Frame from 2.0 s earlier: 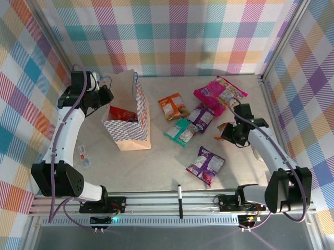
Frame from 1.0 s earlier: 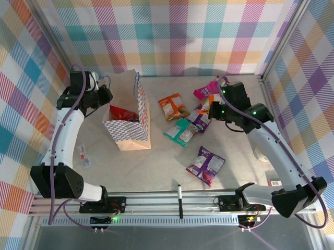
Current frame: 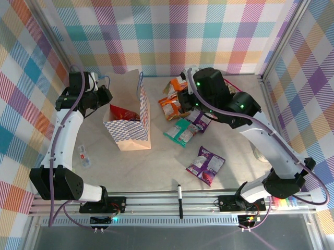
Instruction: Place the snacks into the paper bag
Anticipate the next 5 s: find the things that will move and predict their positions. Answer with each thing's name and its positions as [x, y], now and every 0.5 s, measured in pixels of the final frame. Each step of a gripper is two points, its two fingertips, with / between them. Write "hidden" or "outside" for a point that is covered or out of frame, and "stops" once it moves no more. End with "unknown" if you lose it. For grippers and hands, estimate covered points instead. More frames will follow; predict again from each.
orange snack packet: [176, 88] [164, 93] [153, 96] [132, 95] [130, 94] [129, 93] [124, 95] [129, 102] [134, 109] [138, 115] [139, 117]
robot's right gripper: [180, 94]/[180, 94] [169, 97]/[169, 97] [155, 99]/[155, 99] [134, 96]/[134, 96] [129, 93]/[129, 93] [133, 92]/[133, 92] [129, 94]/[129, 94] [129, 88]/[129, 88] [133, 88]/[134, 88] [131, 96]/[139, 90] [148, 95]/[157, 88]

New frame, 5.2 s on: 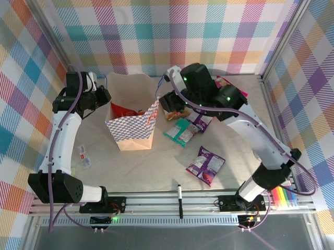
robot's right gripper: [162, 100]/[172, 93] [190, 116]/[203, 112] [203, 131]/[219, 132] [203, 148]/[218, 150] [211, 150]/[225, 159] [215, 153]/[225, 166] [218, 154]/[225, 166] [219, 155]/[224, 165] [219, 156]/[223, 164] [218, 155]/[220, 159] [219, 152]/[219, 152]

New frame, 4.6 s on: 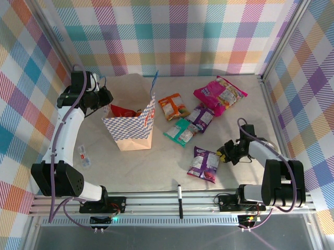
purple berry snack packet: [204, 165] [208, 159] [211, 153] [208, 138] [206, 123] [196, 110] [174, 99] [151, 90] [137, 85] [127, 87] [127, 96]
robot's left gripper: [109, 98]/[110, 98] [109, 98]/[110, 98] [108, 98]/[111, 96] [103, 98]/[108, 95] [101, 97]/[106, 94] [101, 96]/[106, 94] [100, 96]/[105, 94] [98, 97]/[104, 94] [98, 98]/[103, 95] [99, 98]/[104, 95] [91, 100]/[96, 96]
robot's right gripper: [218, 154]/[219, 157] [219, 151]/[219, 151] [218, 138]/[218, 138] [214, 129]/[214, 129] [213, 112]/[213, 113] [204, 99]/[204, 99] [176, 84]/[176, 85] [154, 75]/[154, 75] [139, 70]/[139, 70] [128, 72]/[128, 72] [122, 79]/[122, 79]

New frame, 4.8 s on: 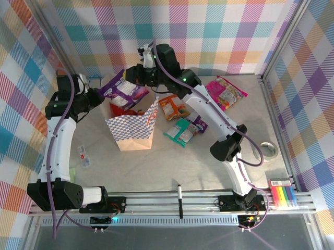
purple berry snack packet: [123, 91] [136, 108] [145, 119] [145, 119] [145, 119] [145, 120] [145, 121] [147, 121] [149, 119] stops
checkered paper bag: [130, 111] [130, 111] [130, 111] [130, 111] [131, 111] [132, 112] [133, 113] [134, 114] [135, 113] stops
robot's left gripper: [96, 99]/[101, 96] [93, 99]/[97, 95] [95, 97]/[99, 93] [95, 96]/[99, 93] [96, 96]/[100, 93] [100, 93]/[104, 90] [105, 87]/[105, 86] [108, 92]/[108, 92] [103, 92]/[107, 90] [100, 98]/[109, 93] [102, 99]/[112, 95]
robot's right gripper: [123, 77]/[124, 77] [120, 82]/[127, 84] [144, 74]/[154, 73] [155, 86]/[167, 86] [159, 80]/[161, 80] [140, 82]/[140, 82] [138, 81]/[139, 81] [139, 87]/[139, 87] [137, 89]/[144, 90] [172, 88]/[184, 88] [196, 110]/[208, 115]

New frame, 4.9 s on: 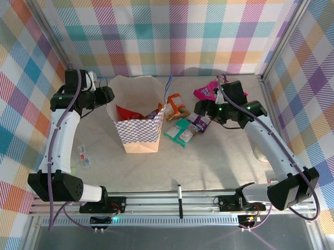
purple snack packet: [199, 118] [199, 118] [199, 118] [199, 118] [199, 118] [197, 116] [197, 115] [202, 115] [207, 116] [212, 108] [214, 91]
robot's left gripper: [102, 99]/[111, 95] [102, 101]/[112, 97] [103, 103]/[112, 99] [103, 104]/[112, 100] [105, 104]/[115, 101] [105, 105]/[114, 102] [105, 104]/[114, 101] [104, 103]/[114, 100] [107, 104]/[116, 102] [110, 104]/[120, 104] [109, 103]/[119, 104]
robot's right gripper: [196, 110]/[208, 115] [202, 115]/[213, 123] [200, 117]/[210, 126] [199, 120]/[210, 129] [200, 121]/[209, 130] [201, 122]/[203, 125] [202, 122]/[203, 122] [206, 121]/[206, 121] [208, 122]/[209, 122] [215, 113]/[215, 113] [217, 98]/[217, 98]

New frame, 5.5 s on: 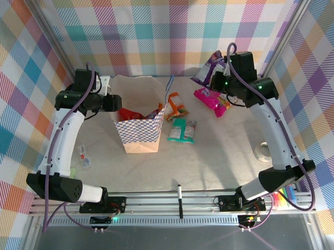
purple snack packet: [210, 71] [197, 66] [174, 62] [149, 69] [138, 76] [134, 85] [132, 92] [136, 89] [134, 86] [136, 95] [140, 106]
robot's left gripper: [109, 103]/[120, 104] [108, 103]/[118, 103] [104, 103]/[115, 102] [100, 103]/[111, 102] stops
robot's right gripper: [213, 82]/[214, 82] [200, 77]/[200, 77] [175, 73]/[176, 73] [147, 76]/[148, 76] [142, 82]/[142, 82] [137, 91]/[137, 91] [136, 97]/[136, 97] [139, 97]/[139, 97] [140, 94]/[140, 94] [139, 91]/[141, 89] [138, 88]/[147, 81]

